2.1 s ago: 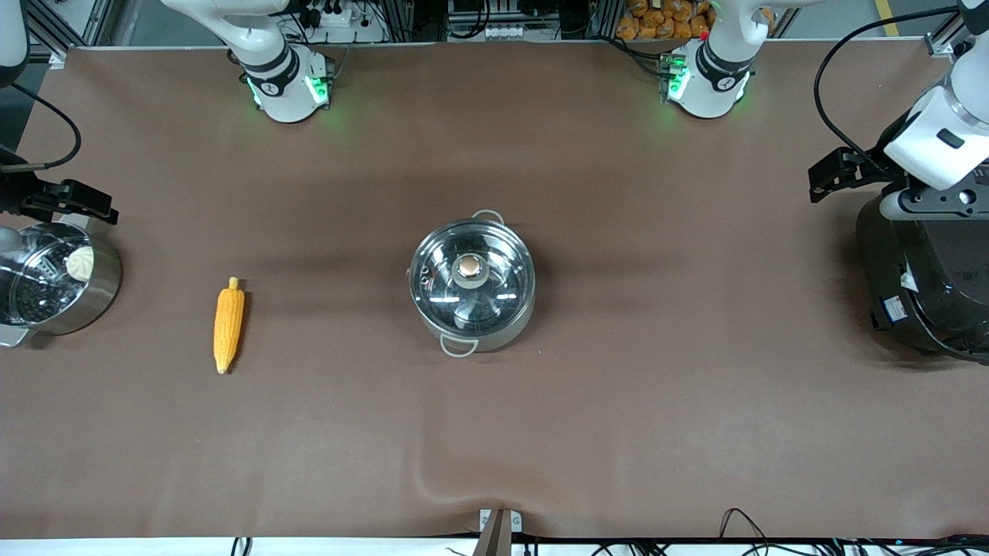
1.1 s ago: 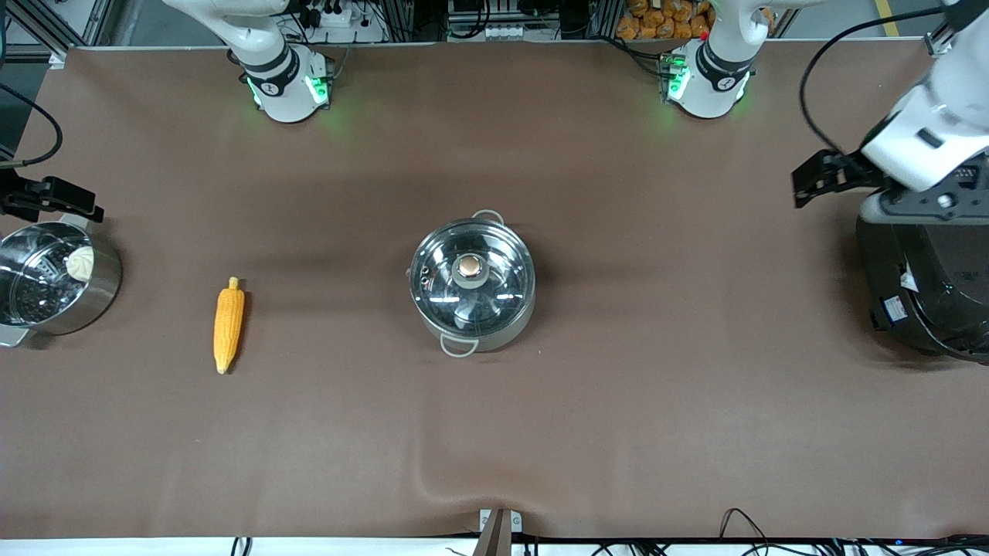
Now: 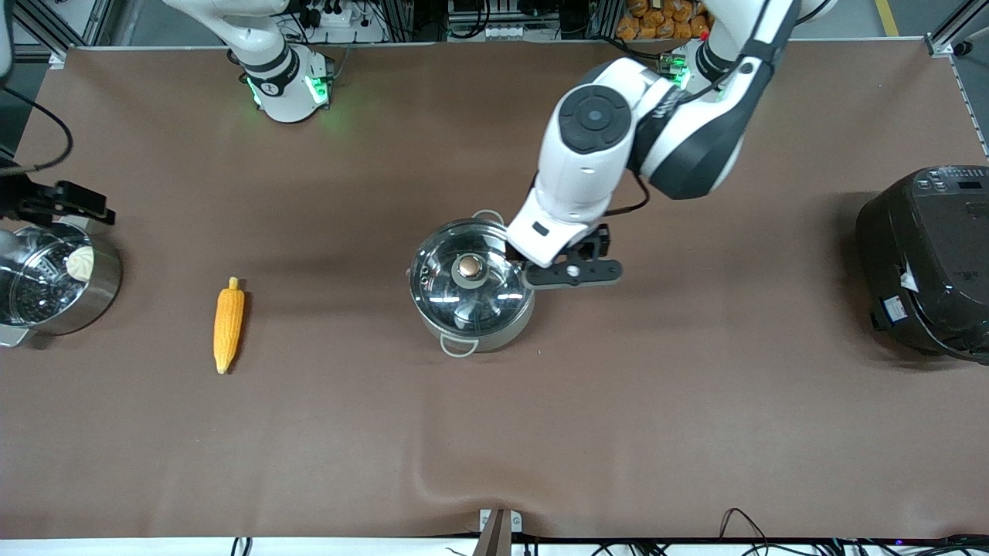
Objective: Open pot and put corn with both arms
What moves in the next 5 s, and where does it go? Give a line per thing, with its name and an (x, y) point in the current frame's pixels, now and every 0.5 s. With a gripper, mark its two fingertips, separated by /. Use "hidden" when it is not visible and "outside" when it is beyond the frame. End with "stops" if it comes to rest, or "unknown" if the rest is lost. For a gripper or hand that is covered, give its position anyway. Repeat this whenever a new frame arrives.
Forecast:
yellow corn cob: (229, 326) (229, 326) (229, 326) (229, 326) (229, 326) (229, 326) (243, 322) (258, 318) (291, 313) (356, 309) (421, 304)
glass pot lid with knob: (471, 276) (471, 276) (471, 276) (471, 276) (471, 276) (471, 276) (527, 267) (585, 257) (634, 253) (664, 262) (694, 270)
robot's left gripper: (521, 264)/(575, 261) (473, 266)/(524, 267) (447, 262)/(495, 265) (445, 267)/(485, 270) (444, 266)/(480, 269) (453, 269)/(478, 271) (462, 259)/(487, 261) (518, 238)/(547, 236) (650, 250)/(678, 243) (713, 266)/(737, 260) (714, 270)/(735, 264)
robot's right gripper: (55, 223)/(113, 221) (122, 267)/(172, 263) (158, 293)/(203, 288) (188, 320)/(230, 312) (194, 326)/(234, 320) (196, 337)/(236, 331) (215, 332)/(234, 328) (220, 335)/(235, 330) (298, 317)/(314, 307) (393, 274)/(409, 266) (430, 287)/(445, 277)

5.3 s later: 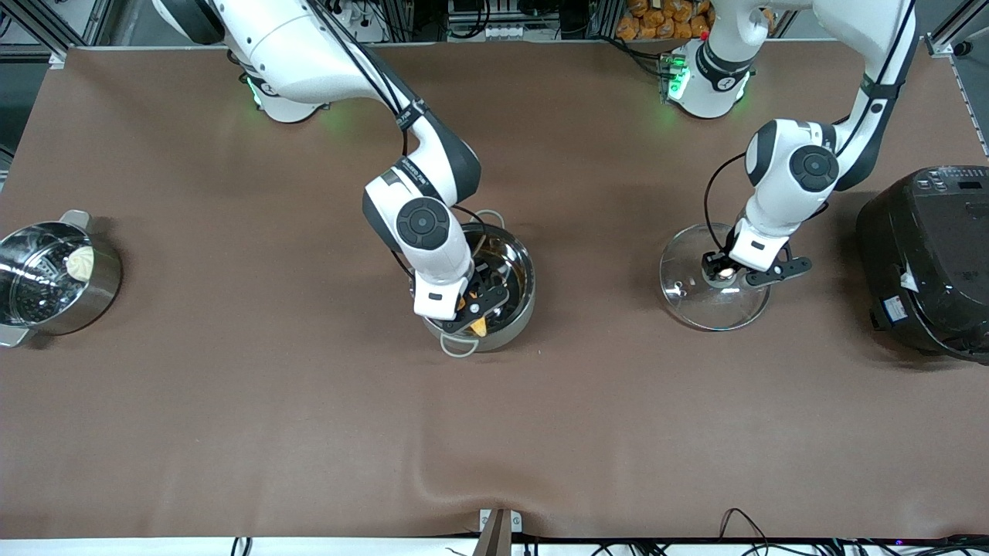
robot's left gripper: (710, 276)/(731, 270) (705, 281)/(725, 275) (700, 282)/(729, 275) (712, 296)/(750, 285) (745, 292)/(792, 282) (782, 280)/(837, 273) (807, 259)/(868, 251) (819, 247)/(881, 241) (823, 242)/(887, 238) (828, 235)/(895, 233) (835, 229)/(901, 228)
robot's right gripper: (458, 303)/(472, 294) (458, 303)/(483, 288) (459, 297)/(501, 280) (360, 320)/(408, 311) (193, 304)/(244, 295) (97, 257)/(151, 251) (63, 211)/(118, 207) (74, 198)/(131, 196) stops

